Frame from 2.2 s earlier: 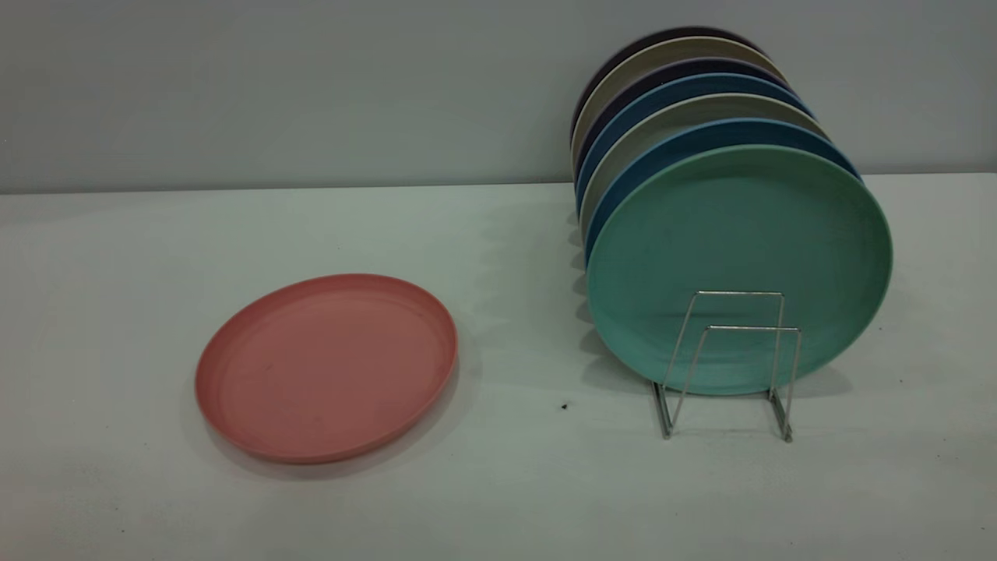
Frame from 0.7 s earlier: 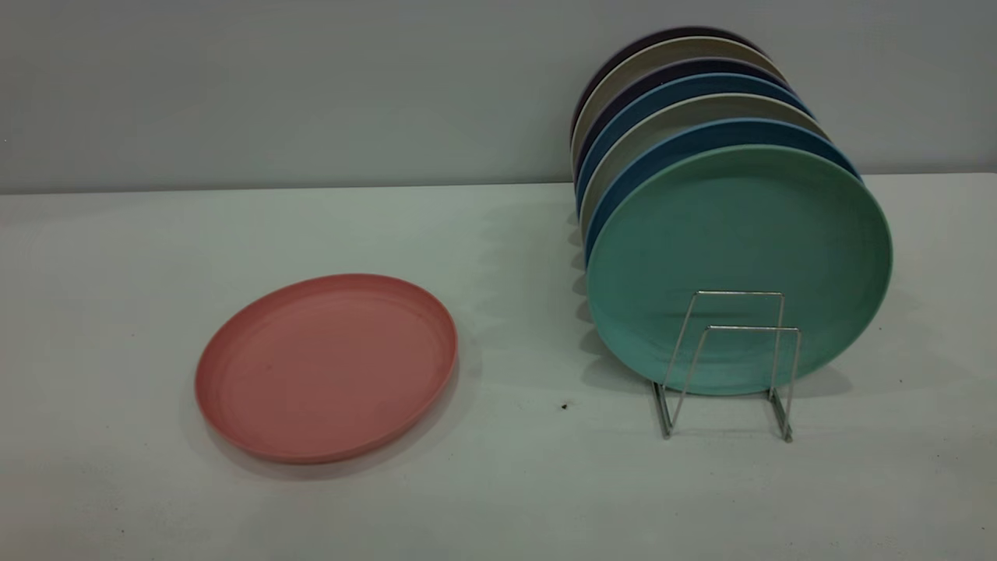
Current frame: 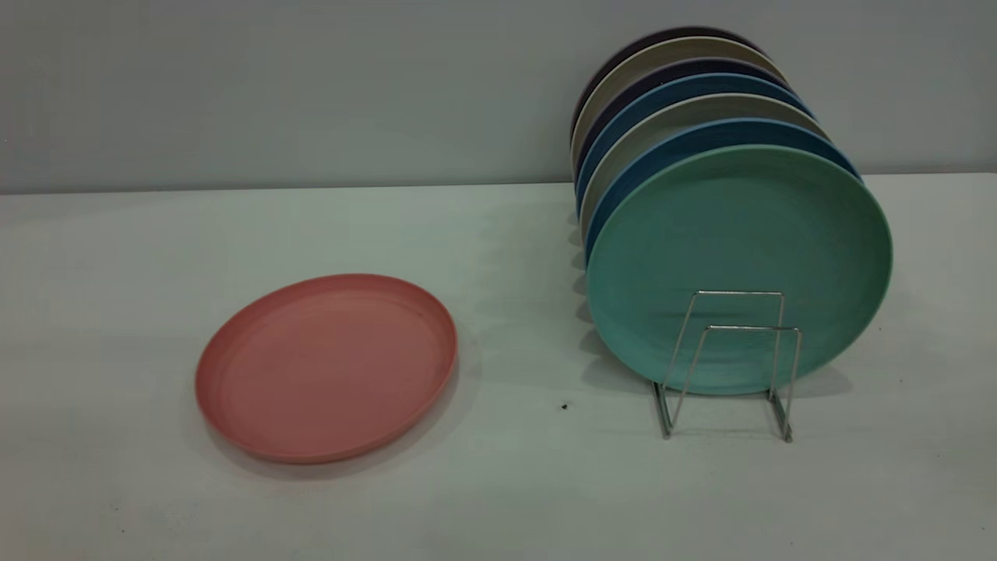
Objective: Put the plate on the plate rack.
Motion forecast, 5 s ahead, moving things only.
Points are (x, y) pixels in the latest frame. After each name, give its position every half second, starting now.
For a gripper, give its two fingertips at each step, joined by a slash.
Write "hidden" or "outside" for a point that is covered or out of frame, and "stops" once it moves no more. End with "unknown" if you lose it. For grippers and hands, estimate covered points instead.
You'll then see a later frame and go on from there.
pink plate: (327, 368) (327, 368) (327, 368) (327, 368) (327, 368) (327, 368) (327, 368) (327, 368) (326, 376) (326, 386) (333, 342)
robot's left gripper: outside outside/(8, 350) (59, 270)/(98, 251) (130, 342)/(162, 324) (138, 341)/(170, 324) (139, 341)/(170, 325) (187, 378)/(220, 365) (200, 371)/(221, 363) (211, 388)/(222, 384) (220, 386)/(222, 385) (224, 330)/(226, 329)

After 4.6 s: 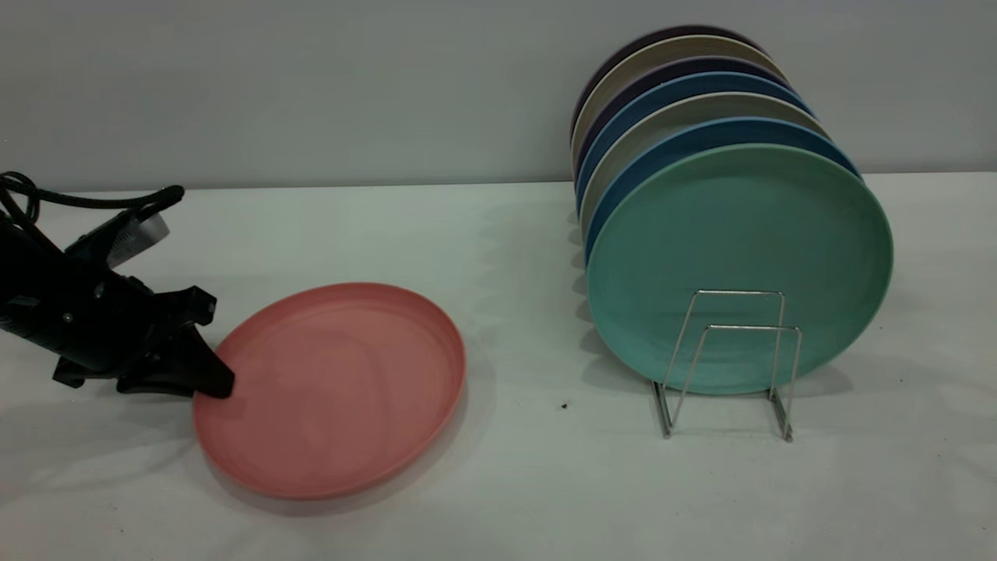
pink plate: (330, 390) (337, 332) (432, 323) (526, 314) (609, 308) (653, 315) (697, 321) (724, 328) (751, 302) (808, 261) (818, 216)
robot's left gripper: (223, 386)/(225, 385) (228, 315)/(230, 314) (271, 265)/(272, 265) (398, 257)/(400, 257) (475, 274)/(476, 274) (520, 285)/(522, 284) (551, 283)/(553, 282) (557, 276)/(562, 274) (548, 174)/(586, 157) (478, 107)/(520, 95) (430, 77)/(470, 62)
robot's right gripper: outside outside outside (866, 278)/(883, 298) (826, 298)/(843, 314) (825, 297)/(843, 313) (821, 292)/(838, 308) (836, 311)/(845, 317) (853, 274)/(859, 275) (906, 222)/(910, 218) (933, 120)/(936, 113)

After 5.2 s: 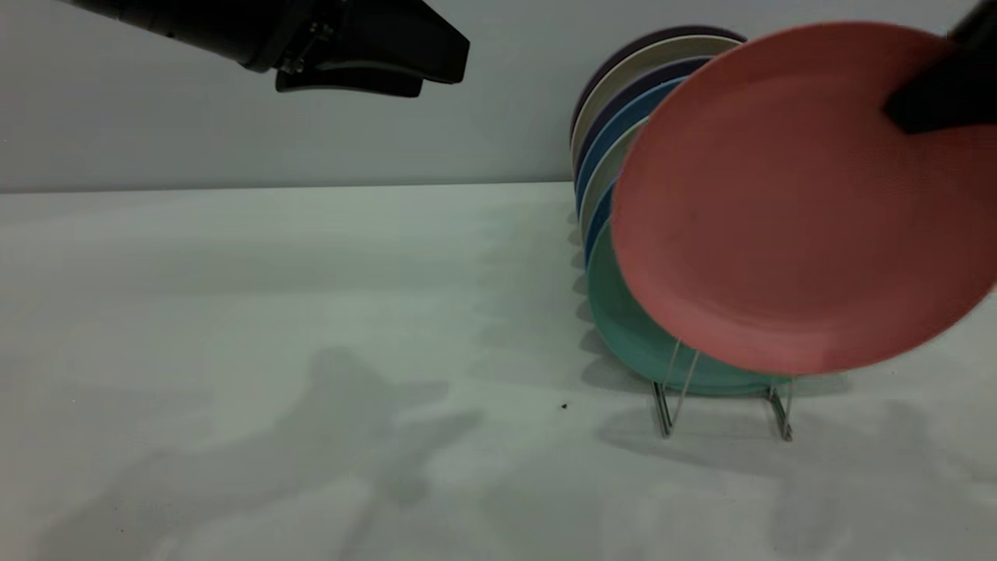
pink plate: (812, 198) (791, 168) (796, 148) (800, 167) (804, 185) (808, 206) (740, 248) (740, 274) (748, 295) (754, 302) (754, 302)
robot's left gripper: (426, 77)/(465, 61) (416, 77)/(457, 62) (414, 77)/(455, 62) (414, 77)/(455, 62) (415, 73)/(456, 57) (415, 72)/(456, 56) (412, 72)/(451, 57) (412, 71)/(451, 57) (412, 71)/(451, 57) (408, 63)/(447, 49) outside
robot's right gripper: (899, 116)/(902, 107) (860, 88)/(863, 79) (867, 53)/(870, 43) (863, 76)/(865, 65) (859, 97)/(861, 87) (858, 123)/(860, 114) (781, 165)/(782, 156) (778, 202)/(779, 193) (773, 225)/(783, 170) (792, 113)/(818, 44) (815, 63)/(860, 32)

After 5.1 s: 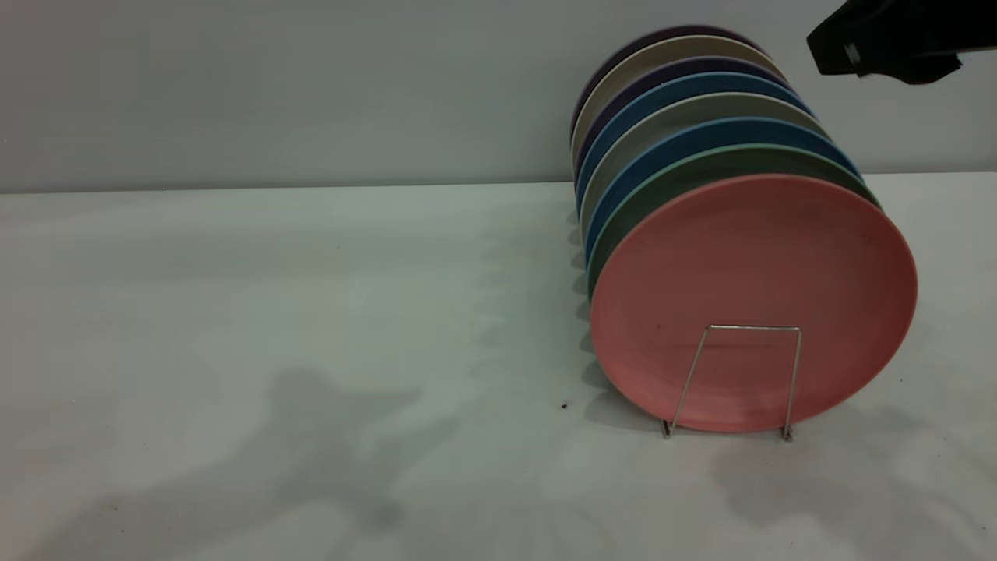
robot's right gripper: (817, 57)/(860, 34) (726, 26)/(761, 22) outside outside outside outside outside outside outside stops

